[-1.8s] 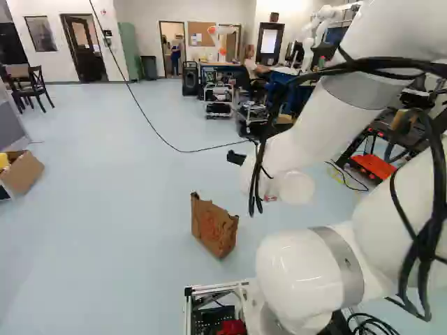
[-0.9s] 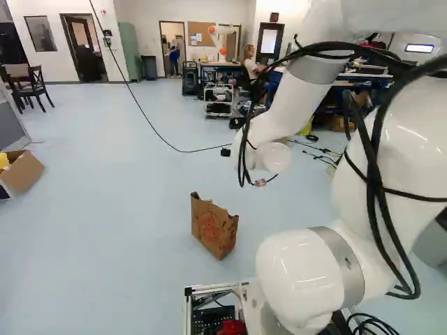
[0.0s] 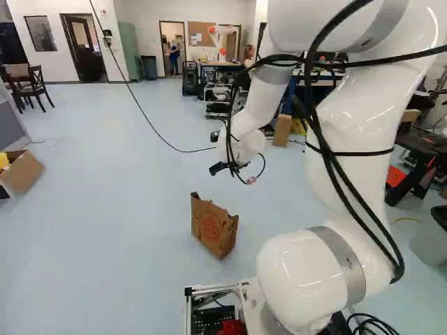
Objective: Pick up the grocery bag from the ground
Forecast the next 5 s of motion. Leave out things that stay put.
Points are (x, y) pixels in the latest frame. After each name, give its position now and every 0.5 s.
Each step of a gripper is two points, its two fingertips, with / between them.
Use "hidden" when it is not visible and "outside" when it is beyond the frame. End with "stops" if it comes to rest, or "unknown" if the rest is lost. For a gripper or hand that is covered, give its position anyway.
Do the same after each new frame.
robot's right gripper: (213, 174)/(237, 168) (210, 186)/(233, 177) (208, 194)/(229, 184) (203, 198)/(224, 187) (204, 201)/(224, 191) (204, 204)/(223, 193) (204, 206)/(223, 196) (204, 208)/(222, 198) (204, 211)/(222, 201) (204, 214)/(221, 204) (204, 217)/(221, 208)

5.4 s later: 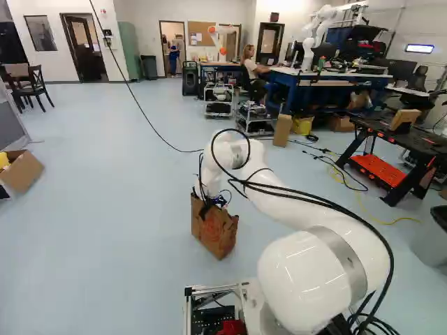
brown paper grocery bag: (214, 227) (214, 226) (215, 226) (215, 224) (215, 220) (215, 216) (215, 212) (216, 209) (217, 207) (218, 206) (220, 205)
robot's right gripper: (204, 220)/(221, 211) (206, 223)/(219, 216) (212, 220)/(214, 219) (213, 216)/(213, 216) (213, 212)/(213, 212) (213, 209)/(213, 208) (213, 205)/(213, 204) (213, 201)/(213, 201) (213, 199)/(214, 199) (215, 198)/(216, 197) (217, 196)/(218, 196)

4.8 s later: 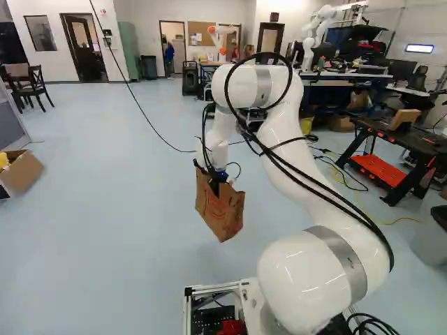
brown paper grocery bag: (219, 205) (222, 205) (225, 204) (228, 204) (232, 204) (232, 202) (231, 196) (231, 187) (234, 173) (239, 162) (243, 155)
robot's right gripper: (216, 197)/(217, 197) (219, 196)/(219, 196) (221, 195)/(222, 195) (224, 194)/(225, 194) (227, 193)/(228, 193) (227, 192)/(228, 192) (227, 188)/(227, 188) (227, 181)/(228, 181) (230, 171)/(230, 170) (235, 161)/(236, 161) (240, 155)/(241, 155)

